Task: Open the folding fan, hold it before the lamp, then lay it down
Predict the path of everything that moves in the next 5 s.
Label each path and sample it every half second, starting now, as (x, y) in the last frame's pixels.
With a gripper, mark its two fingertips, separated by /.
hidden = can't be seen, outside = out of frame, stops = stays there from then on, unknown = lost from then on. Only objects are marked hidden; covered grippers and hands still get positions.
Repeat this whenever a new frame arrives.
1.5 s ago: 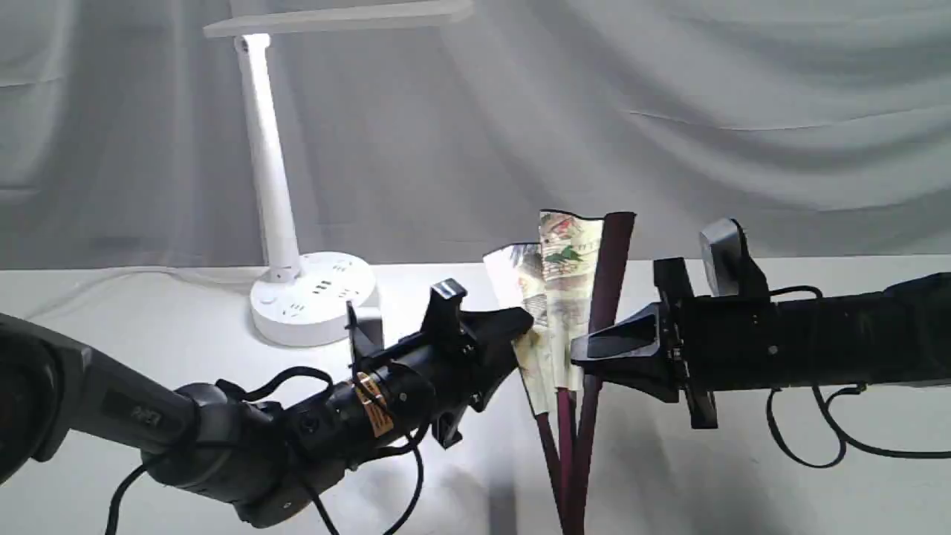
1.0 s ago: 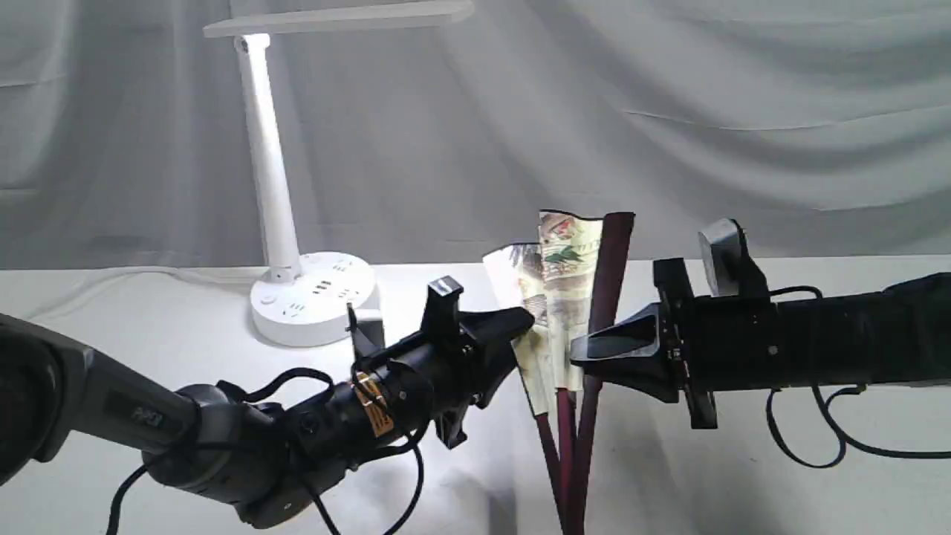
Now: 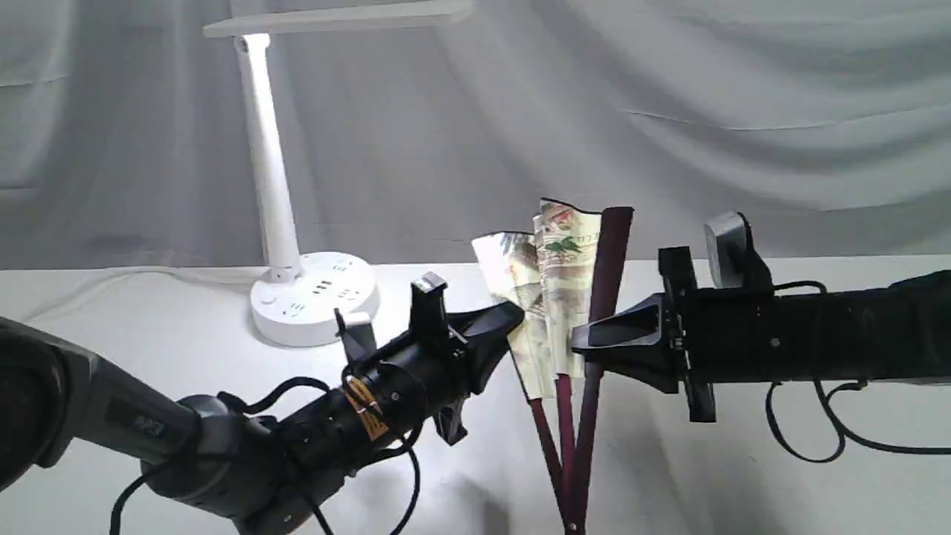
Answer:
painted folding fan: (562, 327) (566, 306) (571, 285) (608, 273) (646, 262) (684, 250) (692, 250) (666, 223) (575, 231) (465, 256) (383, 247)
robot's left gripper: (521, 316)/(521, 313) (498, 305)/(497, 303) (468, 297)/(467, 295) (477, 301)/(476, 298) (484, 309)/(483, 306) (485, 317)/(485, 314) (493, 318)/(492, 316) (468, 271)/(467, 269) (376, 301)/(375, 298) (239, 351)/(238, 348) (145, 333)/(143, 329)
robot's right gripper: (570, 346)/(571, 351) (580, 330)/(581, 335) (640, 298)/(641, 303) (724, 278)/(725, 284) (812, 263)/(812, 269) (859, 261)/(859, 267) (885, 266)/(884, 272) (859, 249)/(858, 255) (761, 248)/(761, 254) (633, 272)/(633, 278) (560, 232)/(561, 239)

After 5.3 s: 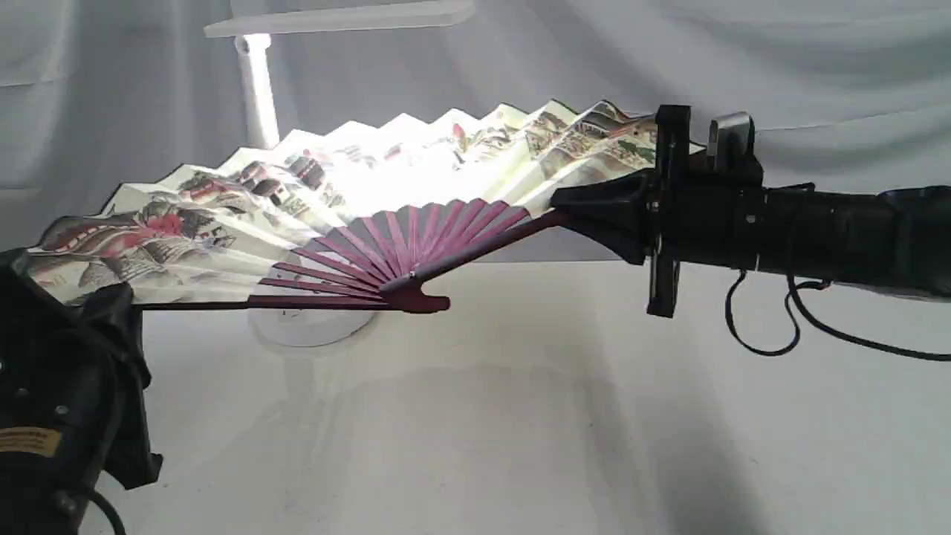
painted folding fan: (361, 211) (339, 146) (337, 131) (336, 131) (333, 126) (333, 126) (333, 126) (333, 126) (364, 162) (402, 206) (441, 250)
robot's left gripper: (120, 297)/(118, 294) (99, 259)/(96, 255) (91, 247)/(88, 243) (88, 247)/(85, 244) (82, 233)/(79, 229) (81, 233)/(79, 230) (82, 235)/(79, 232) (82, 236)/(80, 232) (82, 236)/(80, 232) (106, 269)/(104, 266) (173, 320)/(171, 316)
robot's right gripper: (555, 201)/(555, 208) (563, 132)/(563, 139) (564, 110)/(564, 118) (566, 110)/(566, 118) (564, 112)/(565, 119) (565, 109)/(565, 117) (565, 110)/(566, 118) (565, 110)/(566, 118) (565, 110)/(566, 118) (567, 140)/(567, 148) (620, 241)/(621, 249)

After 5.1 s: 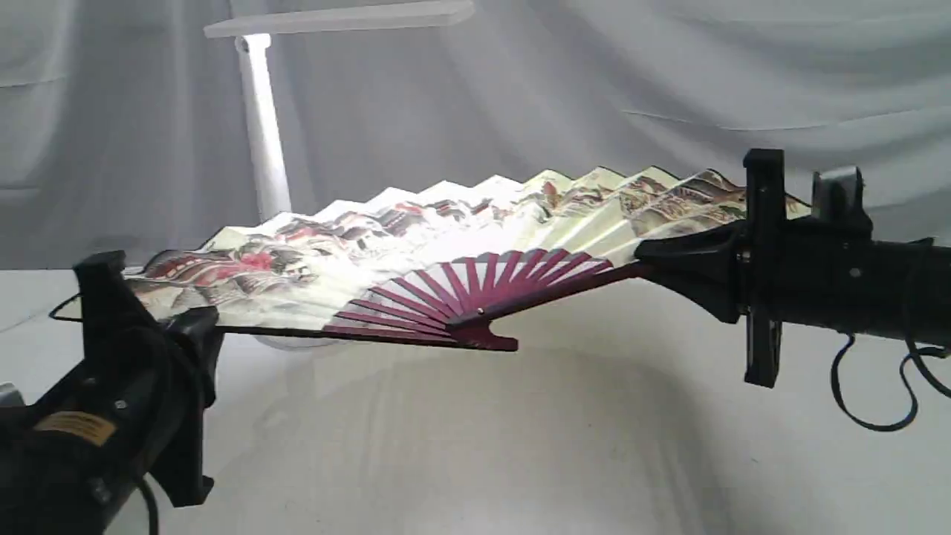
painted folding fan: (449, 259) (555, 284) (606, 326) (626, 360) (645, 377) (651, 375) (657, 373) stops
robot's left gripper: (196, 323)/(195, 319) (338, 344)/(337, 341) (402, 346)/(401, 344) (401, 391)/(401, 387) (392, 402)/(377, 347) (402, 369)/(388, 315) (404, 367)/(392, 317) (392, 398)/(392, 348) (295, 409)/(323, 369) (211, 456)/(221, 451) (159, 453)/(159, 453)
robot's right gripper: (637, 253)/(637, 260) (748, 298)/(749, 305) (795, 347)/(795, 354) (780, 399)/(780, 405) (786, 421)/(787, 428) (794, 372)/(806, 425) (865, 373)/(883, 434) (927, 389)/outside (835, 361)/(897, 397) (805, 382)/(877, 406) (817, 444)/(876, 457)

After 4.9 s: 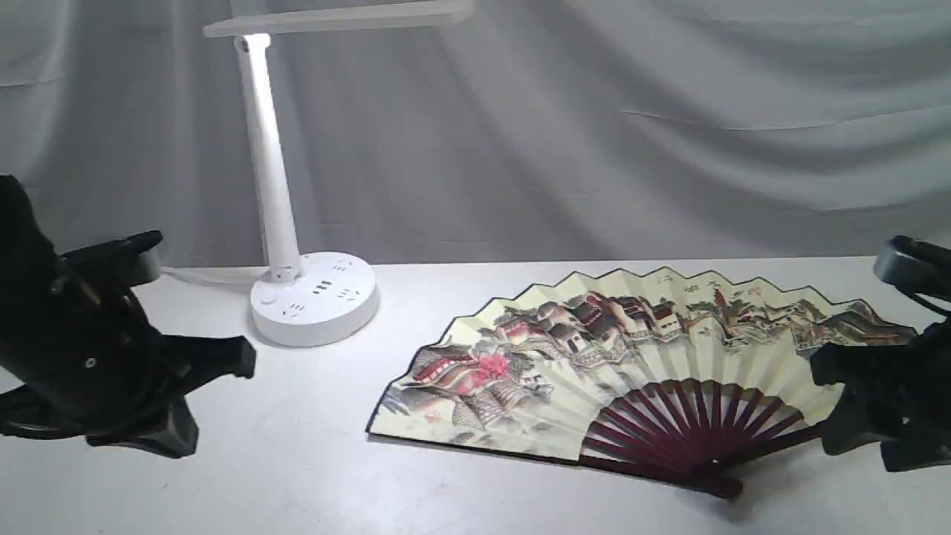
robot's left gripper: (198, 441)/(198, 441) (72, 476)/(72, 476) (58, 481)/(58, 481) (58, 481)/(58, 481) (50, 456)/(50, 456) (1, 393)/(1, 393) outside outside outside outside outside
robot's right gripper: (820, 443)/(881, 461) (809, 439)/(867, 441) (889, 443)/(891, 443) (940, 446)/(940, 446) (933, 450)/(933, 450) outside outside outside outside outside outside

